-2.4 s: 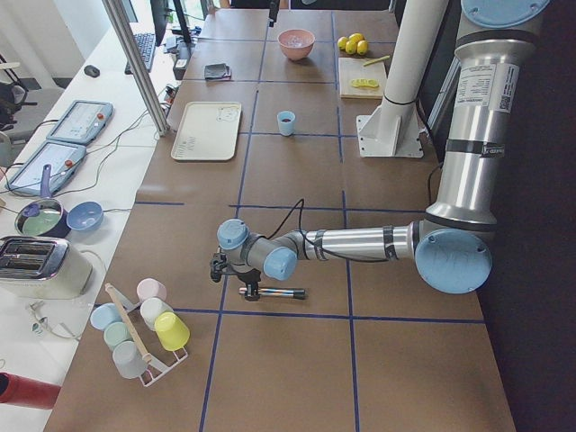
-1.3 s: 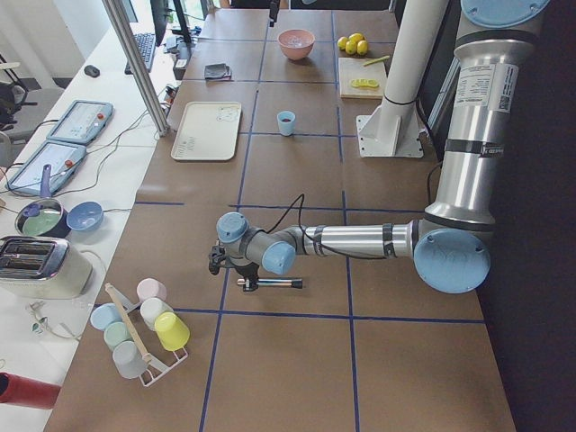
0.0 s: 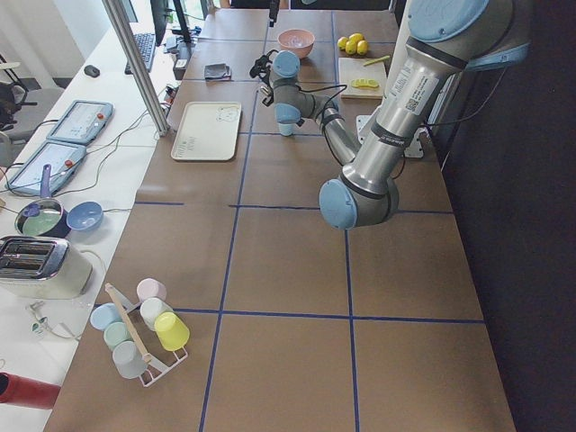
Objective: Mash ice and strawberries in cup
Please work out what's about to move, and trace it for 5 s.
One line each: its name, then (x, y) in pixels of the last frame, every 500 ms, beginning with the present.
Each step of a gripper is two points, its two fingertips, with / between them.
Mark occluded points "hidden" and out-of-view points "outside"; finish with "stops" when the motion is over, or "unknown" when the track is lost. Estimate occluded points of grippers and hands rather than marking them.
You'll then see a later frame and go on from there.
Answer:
steel muddler with black tip: (282, 106) (279, 92) (276, 79) (282, 88) (286, 96) (286, 99) (286, 101) (286, 99) (287, 93) (287, 86) (287, 77)
robot's left gripper: (271, 105)/(275, 100) (267, 78)/(272, 74) (269, 71)/(274, 68) (275, 78)/(279, 76) (281, 85)/(285, 83) (280, 89)/(285, 87) (281, 91)/(286, 89) (281, 92)/(286, 90) (282, 90)/(286, 88) (282, 78)/(286, 76) (282, 64)/(286, 62)

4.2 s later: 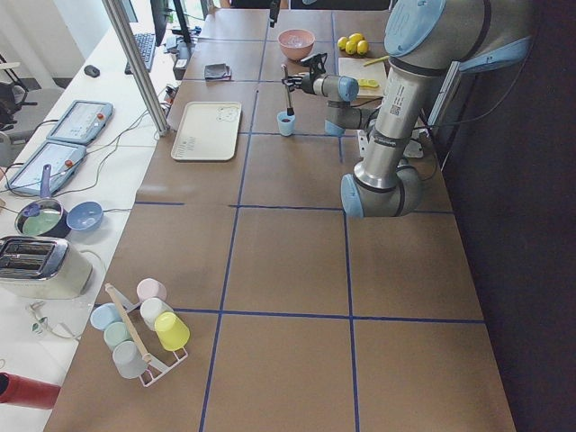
steel muddler with black tip: (287, 91) (287, 82) (284, 87) (276, 122) (267, 164) (267, 201) (274, 233) (282, 266) (283, 279) (281, 283) (280, 287)
robot's left gripper: (282, 84)/(286, 82) (282, 71)/(287, 69) (280, 74)/(285, 72) (267, 109)/(271, 107) (255, 152)/(259, 148) (253, 217)/(256, 211) (269, 268)/(270, 261) (270, 278)/(271, 272) (268, 285)/(269, 279) (266, 289)/(267, 283) (265, 291)/(267, 284)

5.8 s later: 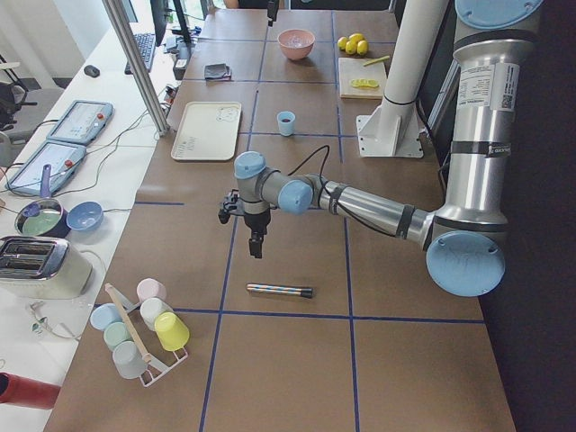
robot's left gripper: (258, 267)/(263, 245) (260, 237)/(268, 212) (260, 276)/(267, 245) (261, 303)/(268, 270) (266, 304)/(271, 272) (268, 305)/(274, 273) (271, 310)/(276, 278) stops
robot's right gripper: (270, 30)/(273, 25) (270, 19)/(273, 14) (286, 11)/(286, 3) (292, 7)/outside (293, 8)/(291, 0) (293, 9)/(292, 1) (294, 10)/(293, 3) (293, 11)/(292, 3) (292, 11)/(291, 4) (292, 12)/(290, 5) (288, 12)/(286, 5)

